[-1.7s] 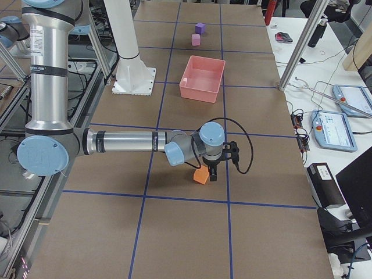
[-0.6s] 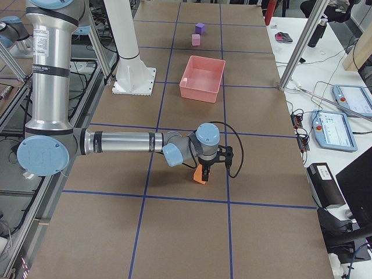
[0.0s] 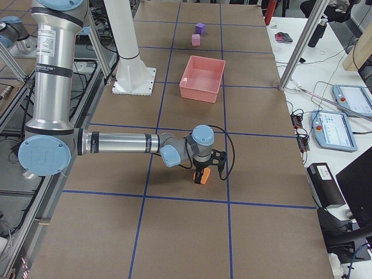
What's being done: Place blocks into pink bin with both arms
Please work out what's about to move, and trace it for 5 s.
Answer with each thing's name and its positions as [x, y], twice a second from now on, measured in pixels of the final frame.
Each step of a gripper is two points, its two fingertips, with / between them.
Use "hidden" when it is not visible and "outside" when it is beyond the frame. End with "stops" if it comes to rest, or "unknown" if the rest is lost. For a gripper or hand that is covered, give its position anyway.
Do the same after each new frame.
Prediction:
orange block: [201, 175] [201, 175] [202, 175] [203, 169] [204, 160] [202, 125] [201, 90] [199, 78] [196, 80] [193, 83] [192, 84]
robot's left gripper: outside/[211, 3] outside/[211, 3] outside/[211, 3] outside/[211, 3] [212, 5]/[210, 10] [207, 13]/[204, 18] [205, 15]/[201, 20] [203, 18]/[199, 23] [201, 22]/[197, 27] [202, 25]/[198, 30] [202, 28]/[199, 31]
robot's right gripper: [202, 165]/[199, 181] [200, 164]/[195, 179] [200, 167]/[195, 182] [203, 167]/[198, 182] [207, 151]/[204, 161] [216, 103]/[212, 112] [208, 74]/[203, 81] [198, 73]/[194, 79] [195, 77]/[191, 82] [196, 74]/[189, 83] [203, 70]/[195, 80]

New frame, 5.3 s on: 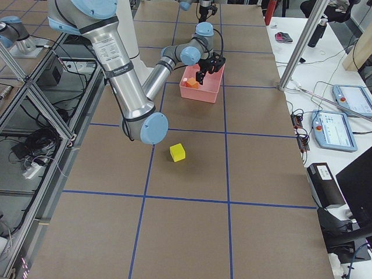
yellow block: [177, 152] [177, 152] [177, 152] [177, 152] [177, 152] [177, 152] [178, 153] [178, 153] [180, 148] [184, 137] [193, 108]
purple block: hidden [207, 30] [204, 41] [201, 55] [198, 66] [198, 68] [198, 71] [198, 73] stops
robot's left gripper: [202, 28]/[200, 31] [208, 28]/[208, 31] [203, 43]/[203, 46] [201, 58]/[201, 63] [200, 64]/[200, 69] [199, 66]/[199, 71] [199, 66]/[199, 72] [199, 65]/[199, 71] [200, 55]/[199, 63] [196, 36]/[194, 43] [194, 27]/[193, 34]
robot's right gripper: [209, 74]/[201, 84] [205, 97]/[199, 108] [195, 118]/[196, 131] [189, 128]/[193, 142] [183, 132]/[188, 145] [176, 138]/[181, 151] [175, 143]/[179, 156] [175, 147]/[179, 160] [176, 148]/[179, 157] [180, 135]/[183, 144] [198, 100]/[198, 108]

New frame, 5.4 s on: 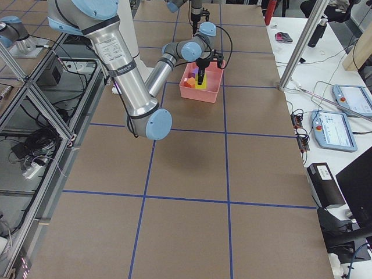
yellow block: [201, 81] [200, 78] [200, 77] [200, 78] [203, 81] [209, 87] stops
robot's left gripper: [194, 30]/[194, 37] [195, 33]/[195, 40] [196, 35]/[196, 42] [196, 37]/[196, 42] [198, 39]/[198, 43] [199, 40]/[200, 44] [205, 40]/[206, 44] [211, 48]/[213, 52] [210, 60]/[212, 65] [211, 66]/[213, 70] [211, 67]/[213, 72]
robot's right gripper: [200, 78]/[199, 85] [199, 73]/[199, 79] [199, 73]/[198, 79] [200, 75]/[199, 81] [200, 75]/[199, 82] [202, 74]/[200, 83] [203, 76]/[201, 87] [207, 84]/[205, 95] [209, 89]/[207, 101] stops

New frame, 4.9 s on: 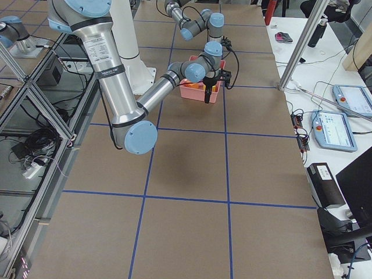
robot's left gripper: [211, 67]/[213, 71] [210, 64]/[213, 72] [214, 48]/[215, 55] [218, 17]/[217, 23] outside/[221, 1] outside outside outside outside stops
robot's right gripper: [209, 91]/[207, 102] [209, 91]/[207, 102] [214, 94]/[212, 107] [219, 115]/[219, 130] [216, 142]/[219, 159] [216, 150]/[219, 168] [216, 150]/[219, 168] [217, 153]/[219, 171] [215, 160]/[217, 178] [212, 164]/[213, 182] [211, 166]/[212, 185]

